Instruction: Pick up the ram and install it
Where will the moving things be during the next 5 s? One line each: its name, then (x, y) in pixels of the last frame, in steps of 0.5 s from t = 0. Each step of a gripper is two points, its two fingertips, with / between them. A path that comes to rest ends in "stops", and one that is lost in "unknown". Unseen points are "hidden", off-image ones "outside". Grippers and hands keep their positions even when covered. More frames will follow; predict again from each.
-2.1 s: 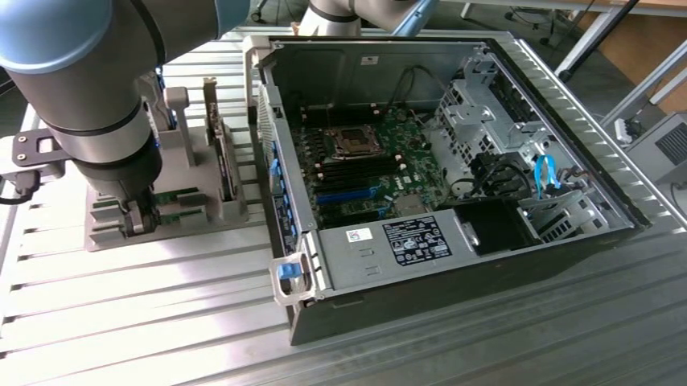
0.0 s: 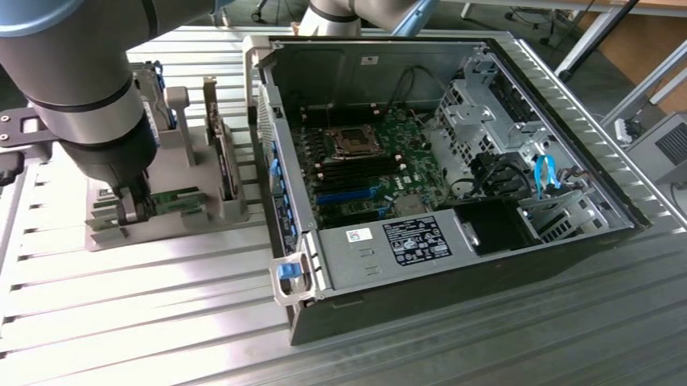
green RAM stick: (143, 206) (139, 202) (136, 198) (132, 193) (129, 189) (126, 185) (120, 176) (113, 164) (106, 151) (99, 139) (94, 132)
robot gripper: (136, 213)/(134, 203) (132, 207)/(131, 198) (129, 201)/(127, 194) (125, 195)/(123, 189) (121, 190)/(120, 185) (117, 185)/(116, 180) (111, 175)/(110, 170) (103, 162)/(102, 157) (95, 149)/(94, 143) (86, 136)/(86, 130) (82, 128)/(82, 122)

